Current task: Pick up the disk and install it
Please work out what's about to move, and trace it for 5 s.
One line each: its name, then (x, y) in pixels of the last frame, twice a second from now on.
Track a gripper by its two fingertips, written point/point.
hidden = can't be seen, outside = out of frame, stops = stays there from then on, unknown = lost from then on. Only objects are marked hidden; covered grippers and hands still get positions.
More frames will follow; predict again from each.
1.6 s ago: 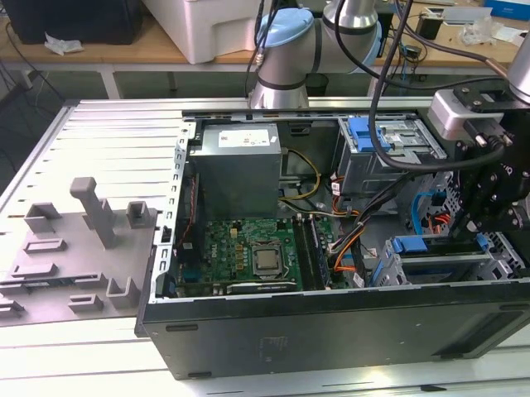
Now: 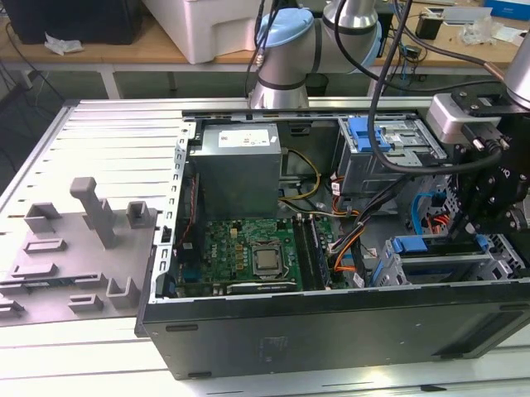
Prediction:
gripper: (460, 231)/(462, 235) (459, 231)/(462, 236) (459, 231)/(462, 236) (459, 231)/(462, 236) (459, 231)/(462, 236) (456, 225)/(466, 242) (457, 224)/(467, 241) (461, 218)/(471, 235) (465, 212)/(476, 229) (468, 208)/(479, 226) (471, 204)/(483, 222)

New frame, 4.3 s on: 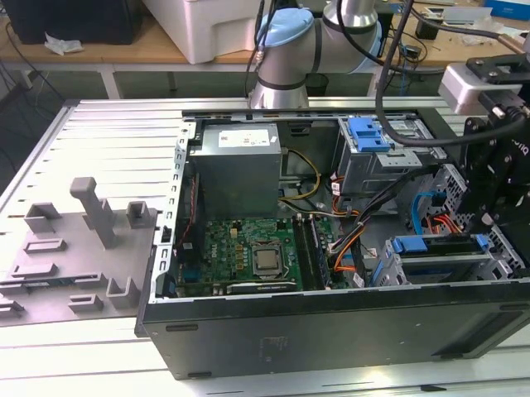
gripper: (467, 210)/(478, 228) (471, 204)/(483, 222) (471, 204)/(483, 222) (472, 205)/(483, 223) (472, 205)/(483, 223) (472, 205)/(483, 222) (468, 200)/(480, 217) (462, 194)/(473, 210) (455, 187)/(465, 201) (442, 186)/(452, 201) (441, 185)/(451, 200)

